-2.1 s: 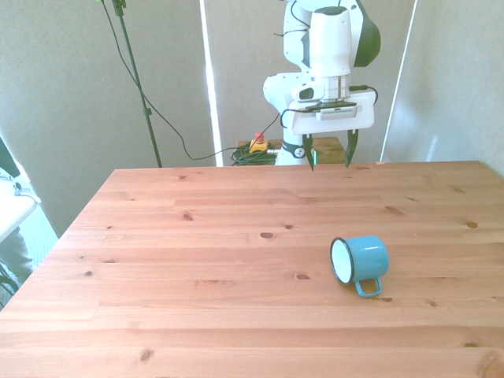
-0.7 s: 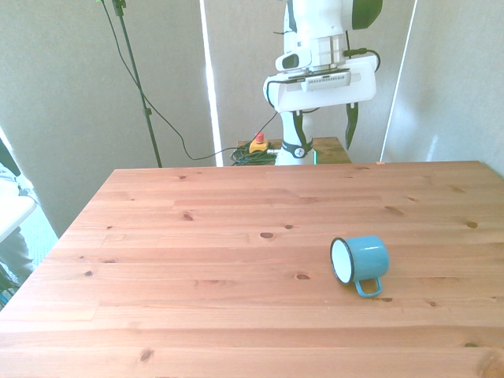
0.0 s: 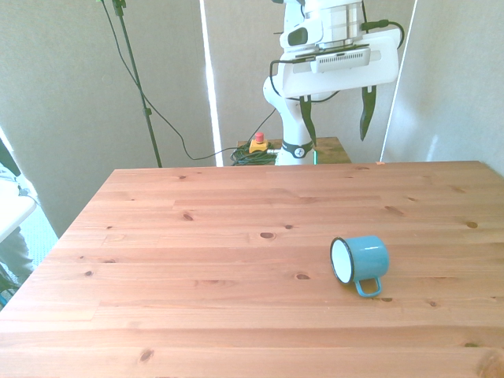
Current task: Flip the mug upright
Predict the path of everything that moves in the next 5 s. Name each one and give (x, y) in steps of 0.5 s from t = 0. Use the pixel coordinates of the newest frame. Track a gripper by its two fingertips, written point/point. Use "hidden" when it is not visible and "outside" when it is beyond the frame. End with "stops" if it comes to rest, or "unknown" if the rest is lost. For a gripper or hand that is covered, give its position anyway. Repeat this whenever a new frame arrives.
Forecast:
gripper: (317, 141)/(360, 136) (314, 151)/(359, 146) (318, 191)/(365, 189) (322, 208)/(369, 209) (323, 234)/(369, 236) (286, 230)/(331, 234) (281, 235)/(324, 232) (282, 232)/(320, 220) (282, 223)/(313, 201) (287, 231)/(319, 209) (266, 217)/(292, 191)

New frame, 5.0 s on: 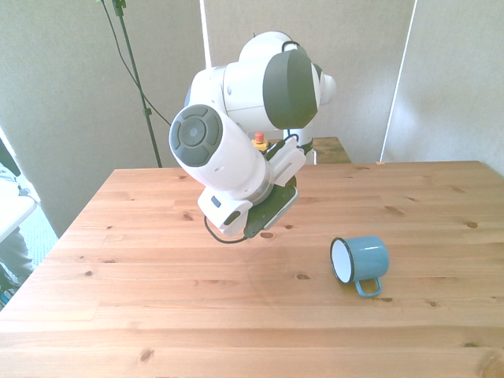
gripper: (266, 217)/(292, 191) (263, 216)/(276, 184) (282, 219)/(296, 186) (303, 232)/(322, 198) (317, 253)/(339, 217) (336, 259)/(355, 220) (340, 264)/(353, 225) (351, 260)/(361, 219) (357, 258)/(365, 217) (354, 261)/(360, 220) (355, 260)/(361, 219)

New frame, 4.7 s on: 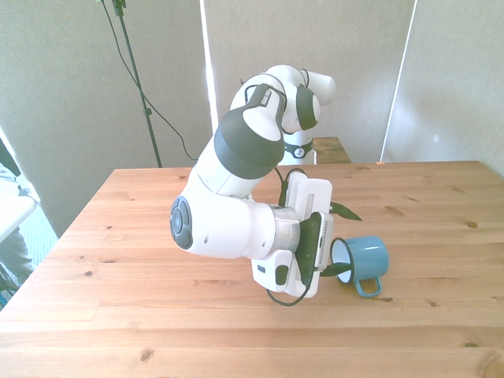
blue enamel mug: (360, 262) (360, 262) (361, 263) (361, 263) (361, 263) (362, 264) (363, 265) (363, 265) (359, 263) (353, 259) (346, 256)
gripper: (352, 261)/(359, 220) (359, 258)/(364, 216) (369, 258)/(373, 216) (364, 257)/(368, 216) (362, 263)/(367, 222) (372, 268)/(376, 226) (374, 267)/(378, 225) (366, 259)/(368, 232) (346, 246)/(347, 236) (356, 240)/(356, 240) (353, 231)/(353, 231)

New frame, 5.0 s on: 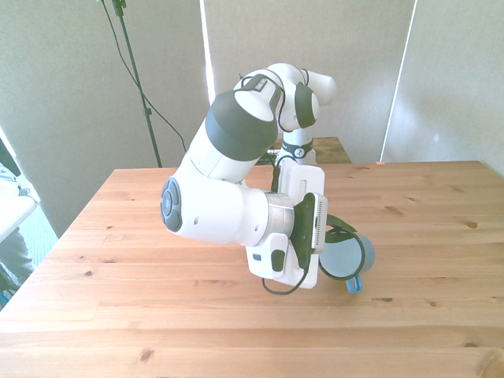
blue enamel mug: (346, 256) (332, 253) (318, 255) (305, 258) (296, 259) (301, 265) (293, 287) (304, 315) (320, 331) (321, 333) (324, 335)
gripper: (353, 231)/(353, 231) (346, 228)/(346, 228) (355, 240)/(355, 240) (322, 243)/(322, 243) (325, 247)/(325, 247) (332, 247)/(332, 247) (313, 281)/(313, 281) (327, 319)/(327, 319) (342, 319)/(342, 319) (343, 319)/(343, 319) (346, 321)/(346, 321)

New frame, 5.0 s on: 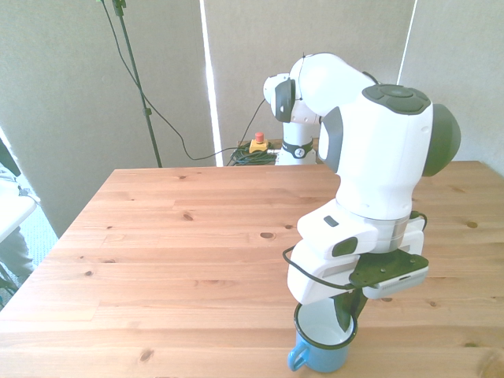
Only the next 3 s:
gripper: (346, 321)/(346, 321) (345, 323)/(357, 318) (357, 326)/(384, 311) (353, 317)/(394, 296) (384, 279)/(425, 253) (430, 187)/(447, 150) (392, 216)/(403, 178)

